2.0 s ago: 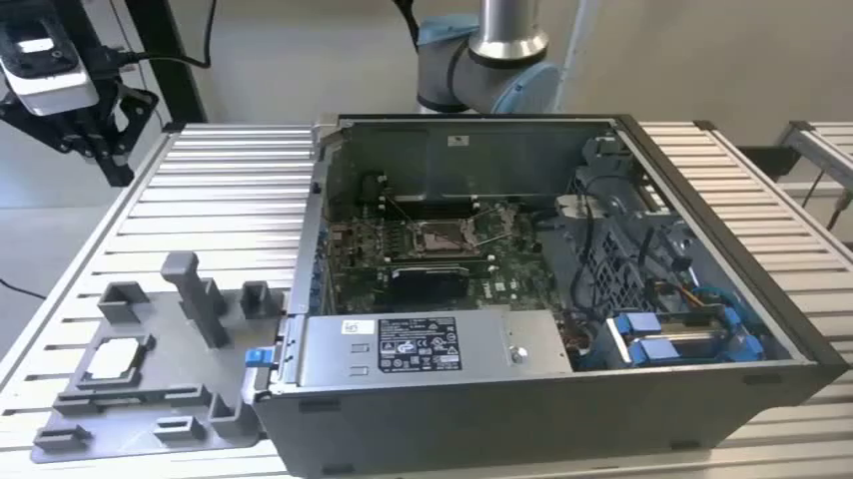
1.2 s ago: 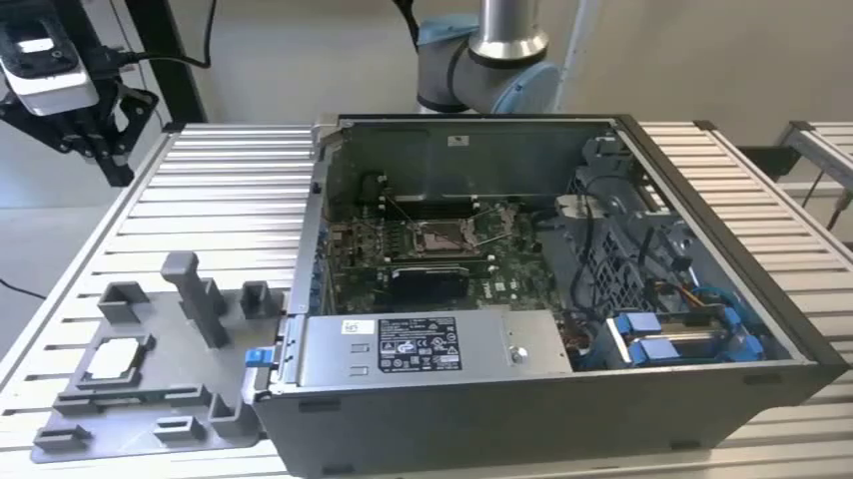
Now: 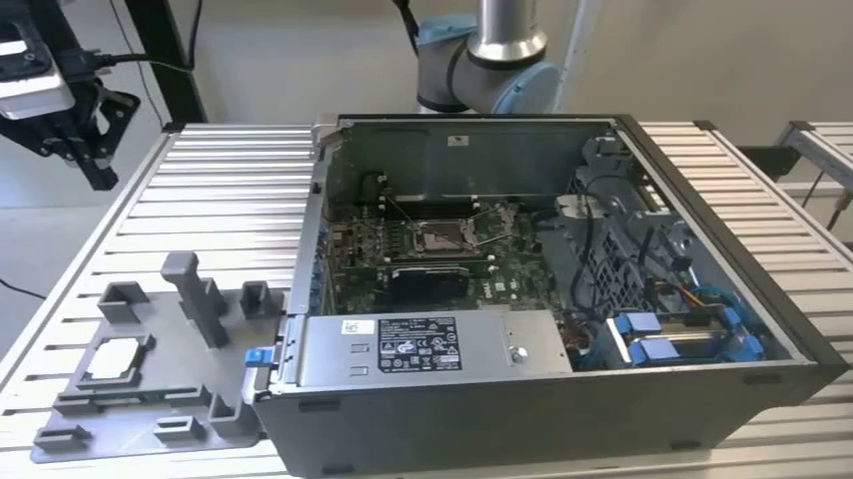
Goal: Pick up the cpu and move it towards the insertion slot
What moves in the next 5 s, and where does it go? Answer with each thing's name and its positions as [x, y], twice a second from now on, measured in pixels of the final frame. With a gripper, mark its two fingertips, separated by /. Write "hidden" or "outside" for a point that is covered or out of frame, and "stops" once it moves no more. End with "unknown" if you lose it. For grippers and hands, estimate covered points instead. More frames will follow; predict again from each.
black two-finger gripper: [101, 188]/[111, 186] [90, 194]/[99, 193] [79, 201]/[88, 200] [68, 209]/[77, 207] [59, 217]/[68, 215] [53, 223]/[62, 221] [48, 227]/[57, 226] [43, 229]/[53, 227] [36, 228]/[57, 227] [29, 228]/[64, 226] [21, 227]/[71, 224]

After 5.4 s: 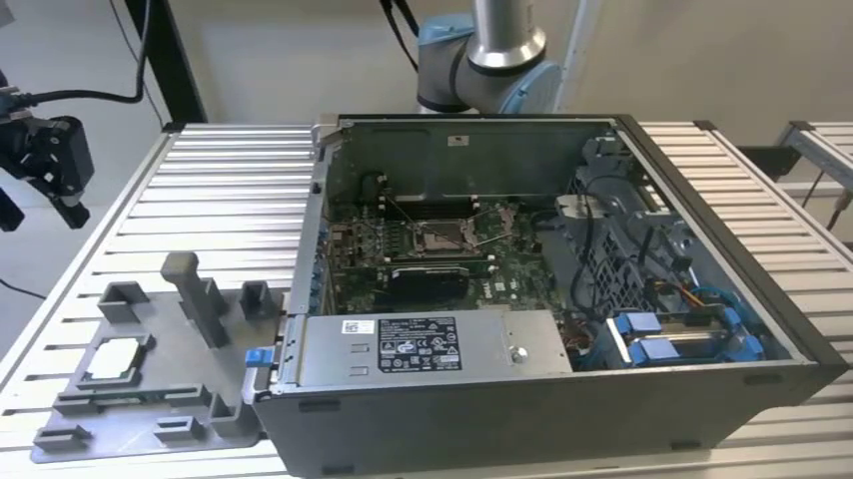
black two-finger gripper: [15, 226]/[76, 224] [12, 226]/[78, 223] [9, 225]/[80, 222] [12, 229]/[84, 227] [19, 237]/[89, 234] [25, 243]/[94, 241] [31, 250]/[98, 247] [36, 257]/[103, 253] [41, 263]/[107, 259] [45, 268]/[110, 266] [47, 273]/[112, 270]

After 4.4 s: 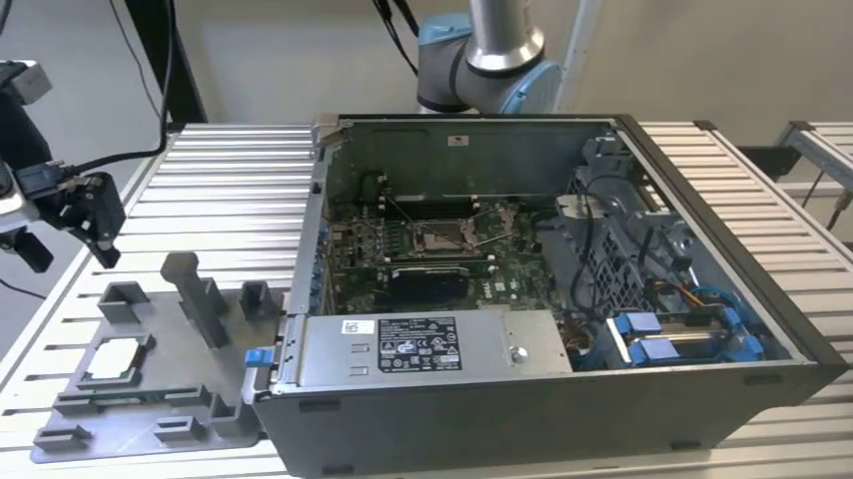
black two-finger gripper: [44, 267]/[109, 265] [47, 272]/[111, 270] [49, 278]/[113, 275] [52, 283]/[115, 281] [53, 289]/[116, 286] [55, 295]/[117, 291] [56, 302]/[118, 298] [58, 309]/[120, 305] [59, 317]/[121, 313] [62, 323]/[123, 319] [66, 330]/[126, 326]

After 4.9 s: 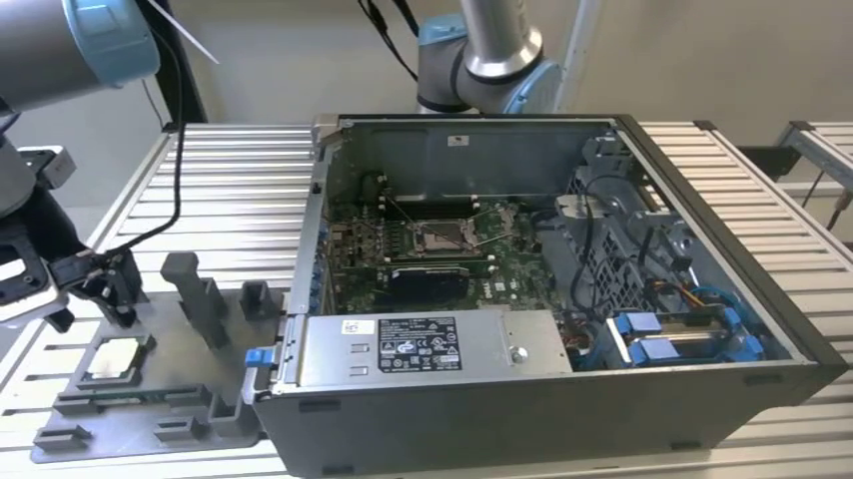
black two-finger gripper: [65, 329]/[125, 325] [68, 335]/[128, 330] [69, 342]/[129, 337] [71, 348]/[131, 343] [72, 353]/[132, 348] [73, 355]/[133, 350] [75, 357]/[134, 353] [76, 359]/[135, 355] [77, 362]/[136, 357] stops

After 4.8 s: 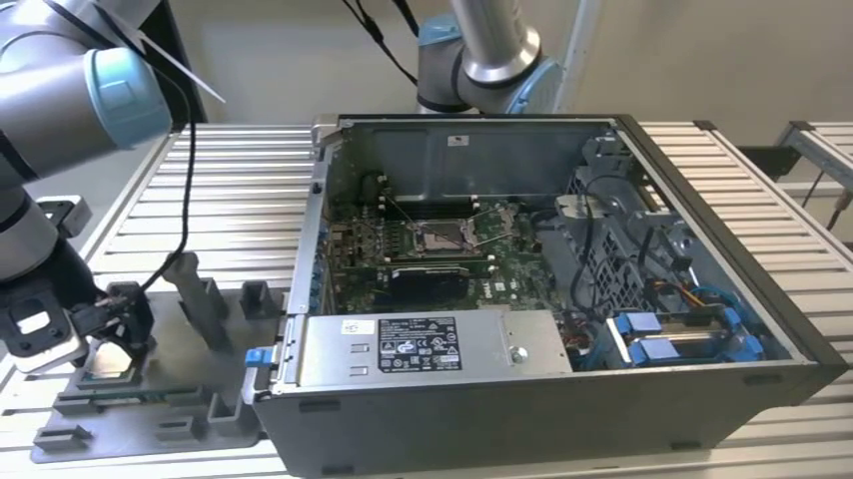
silver square CPU: [113, 358] [113, 358] [113, 358] [113, 358] [113, 358] [113, 358] [113, 358] [108, 354] [101, 348] [92, 339] [83, 330]
black two-finger gripper: [80, 365]/[139, 359] [82, 365]/[137, 360] [84, 365]/[136, 360] [86, 365]/[135, 360] [87, 365]/[135, 361] [87, 365]/[135, 361] [87, 365]/[135, 361] [84, 360]/[131, 356] [79, 354]/[126, 350] [69, 346]/[117, 341] [60, 337]/[108, 333]

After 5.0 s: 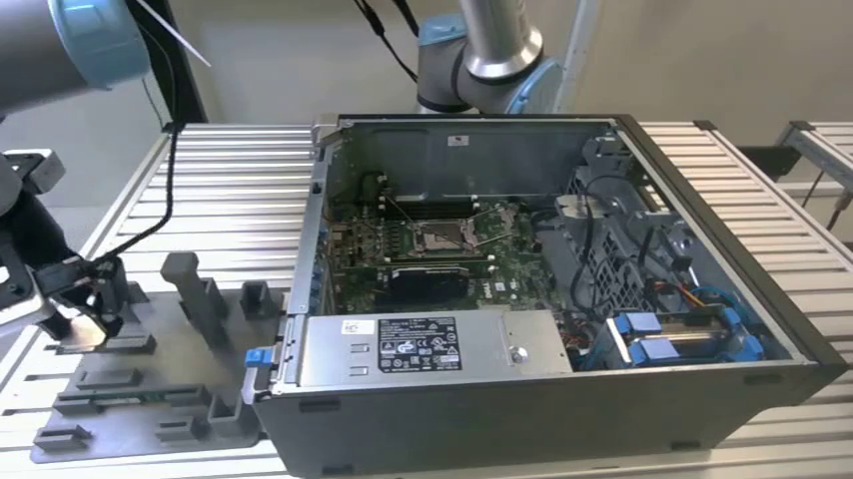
silver square CPU: [83, 330] [70, 318] [65, 312] [63, 311] [61, 308] [55, 303] [47, 294] [33, 280] [21, 265] [11, 251] [6, 244]
black two-finger gripper: [60, 337]/[108, 333] [47, 323]/[97, 320] [41, 317]/[91, 315] [40, 316]/[90, 314] [37, 314]/[89, 311] [31, 308]/[84, 305] [23, 299]/[76, 297] [9, 285]/[65, 282] [3, 270]/[53, 267] [0, 257]/[43, 253] [0, 249]/[37, 245]

